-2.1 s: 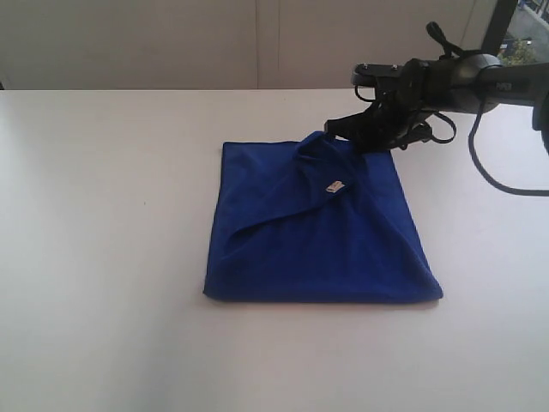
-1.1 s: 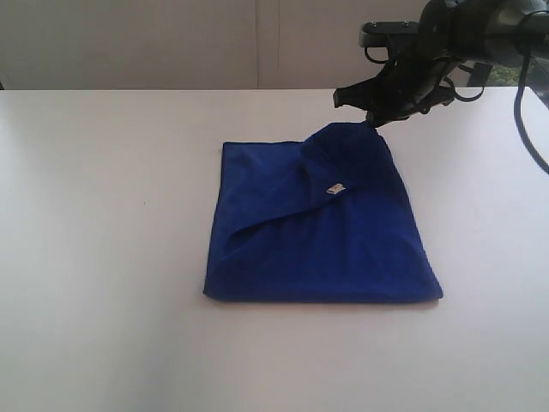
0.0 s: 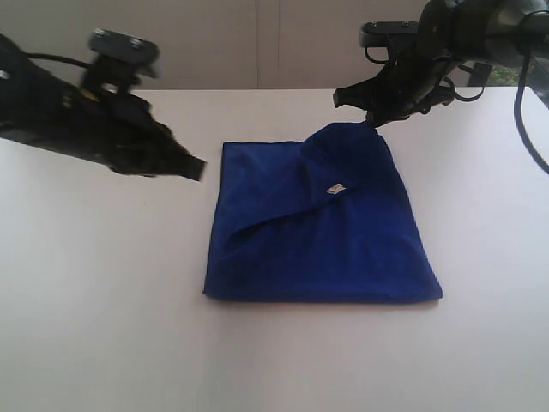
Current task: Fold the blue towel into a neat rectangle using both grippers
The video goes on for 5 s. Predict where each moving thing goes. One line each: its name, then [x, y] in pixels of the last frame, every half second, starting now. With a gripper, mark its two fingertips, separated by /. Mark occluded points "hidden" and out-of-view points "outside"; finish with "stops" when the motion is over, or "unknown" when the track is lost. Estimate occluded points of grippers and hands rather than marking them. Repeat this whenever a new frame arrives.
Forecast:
robot's left gripper: [183, 158]/[186, 159] [319, 169]/[321, 171] [349, 181]/[351, 183] [345, 177]/[367, 196] [346, 180]/[365, 196] [355, 182]/[357, 184] [330, 154]/[333, 156] [254, 109]/[257, 110] [239, 114]/[242, 114] [232, 97]/[235, 97] [225, 162]/[228, 163]
robot's right gripper: [370, 123]/[371, 123] [370, 123]/[371, 123] [370, 123]/[371, 122] [370, 122]/[370, 122] [370, 122]/[370, 122] [370, 122]/[370, 122] [370, 122]/[370, 122] [370, 122]/[370, 122] [370, 122]/[371, 122] [398, 93]/[399, 93] [420, 124]/[421, 124]

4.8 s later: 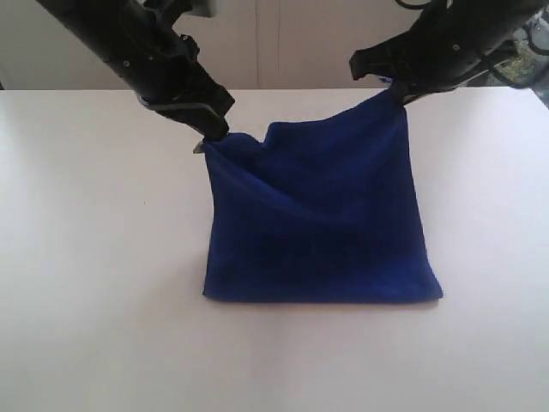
blue towel: [320, 212] [330, 237] [331, 257] [332, 277] [332, 288] [328, 255] [334, 218] [332, 219] [326, 227] [316, 209] [317, 198]
robot's left gripper: [221, 134]/[224, 135] [220, 243]/[223, 245] [194, 313]/[197, 317] [178, 400]/[181, 403] [198, 276]/[202, 278] [201, 172]/[205, 173] [233, 92]/[237, 92] [241, 118]/[244, 119] [226, 125]/[230, 126] [223, 94]/[226, 94] [228, 88]/[231, 88]
robot's right gripper: [398, 97]/[399, 97] [465, 188]/[466, 188] [509, 283]/[510, 283] [524, 379]/[525, 379] [507, 280]/[508, 280] [465, 164]/[466, 163] [466, 85]/[467, 85] [440, 97]/[441, 97] [415, 115]/[416, 115] [413, 98]/[413, 97] [413, 86]/[414, 86]

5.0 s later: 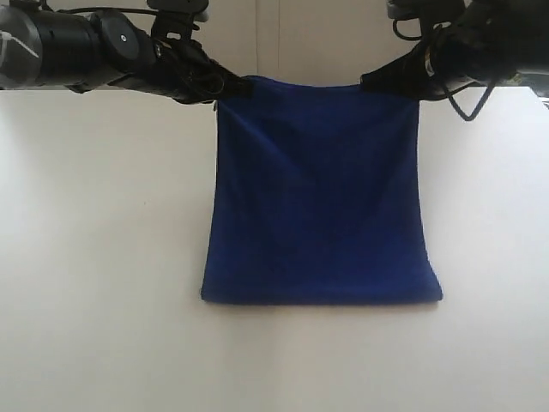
blue towel: [317, 198] [316, 207] [315, 210] [314, 213] [314, 217] [314, 220] stops
robot's left gripper: [228, 88]/[231, 88] [233, 95]/[236, 95] [232, 112]/[235, 112] [231, 110]/[233, 111] [225, 125]/[231, 126] [211, 126]/[242, 129] [186, 108]/[190, 108] [222, 139]/[224, 139] [247, 179]/[250, 179] [237, 209]/[239, 209] [223, 215]/[225, 215]
robot's right gripper: [413, 86]/[414, 86] [396, 98]/[396, 98] [392, 122]/[392, 122] [385, 121]/[385, 121] [379, 119]/[382, 119] [372, 123]/[396, 118] [389, 101]/[389, 101] [370, 139]/[371, 139] [367, 148]/[367, 148] stops

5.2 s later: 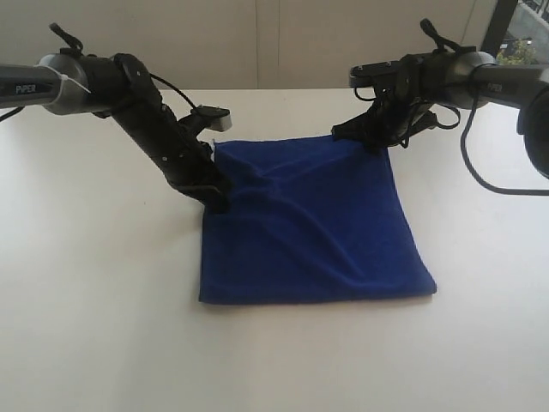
blue towel: [310, 223] [289, 224] [289, 224] [289, 224] [282, 227] [269, 231] stops
robot's left gripper: [220, 214]/[222, 215] [203, 203]/[205, 204] [201, 191]/[203, 191] [198, 249]/[200, 250] [170, 267]/[172, 269] [165, 245]/[167, 246] [169, 247]/[171, 248] [175, 256]/[177, 257] [176, 257]/[178, 258] [195, 194]/[198, 195] [201, 223]/[203, 224]
robot's right gripper: [368, 148]/[368, 148] [375, 97]/[375, 97] [379, 106]/[379, 106] [369, 139]/[369, 139] [370, 142]/[370, 142] [358, 143]/[358, 143] [350, 157]/[350, 157] [346, 172]/[346, 172] [344, 168]/[344, 168] [344, 141]/[344, 141] [308, 184]/[308, 184]

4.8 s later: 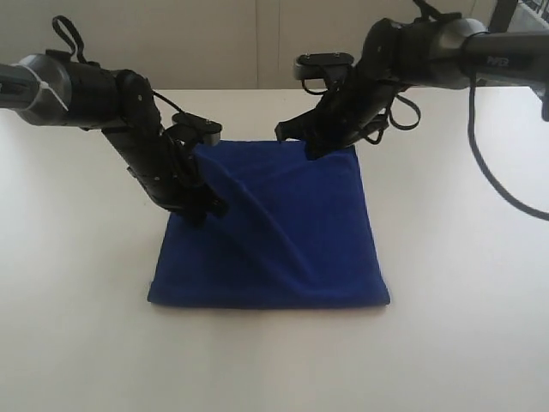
robot's left gripper: [201, 219]/[203, 220] [200, 223]/[202, 224] [199, 225]/[201, 225] [199, 225]/[201, 225] [199, 225]/[201, 225] [199, 225]/[201, 225] [199, 225]/[201, 225] [199, 225]/[201, 225] [198, 224]/[201, 225] [182, 166]/[184, 167] [196, 178]/[199, 178]
robot's right gripper: [311, 155]/[311, 155] [323, 185]/[323, 185] [323, 181]/[323, 181] [292, 167]/[292, 167] [309, 164]/[309, 164] [294, 142]/[294, 142] [265, 159]/[265, 159] [282, 157]/[282, 157] [282, 138]/[282, 138] [266, 136]/[267, 136] [258, 146]/[258, 146]

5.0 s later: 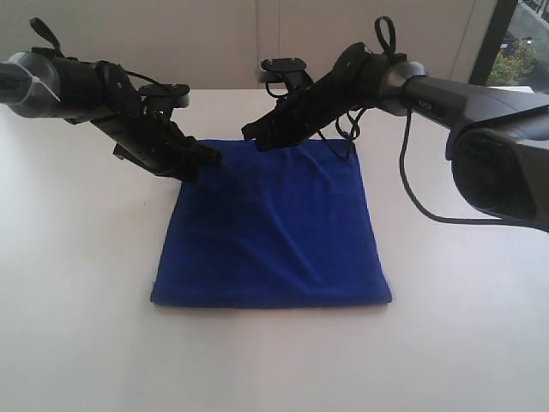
robot's left gripper: [196, 178]/[199, 178] [202, 183]/[204, 183] [202, 185]/[204, 185] [201, 188]/[203, 188] [193, 189]/[195, 189] [185, 164]/[187, 164] [197, 184]/[200, 184] [193, 235]/[195, 235] [203, 274]/[206, 274] stops
robot's right gripper: [258, 146]/[258, 146] [256, 152]/[256, 152] [255, 158]/[256, 158] [259, 162]/[259, 162] [263, 161]/[263, 161] [279, 128]/[279, 128] [307, 141]/[307, 141] [328, 177]/[328, 177] [322, 216]/[322, 216] [328, 221]/[328, 221] [335, 217]/[335, 217]

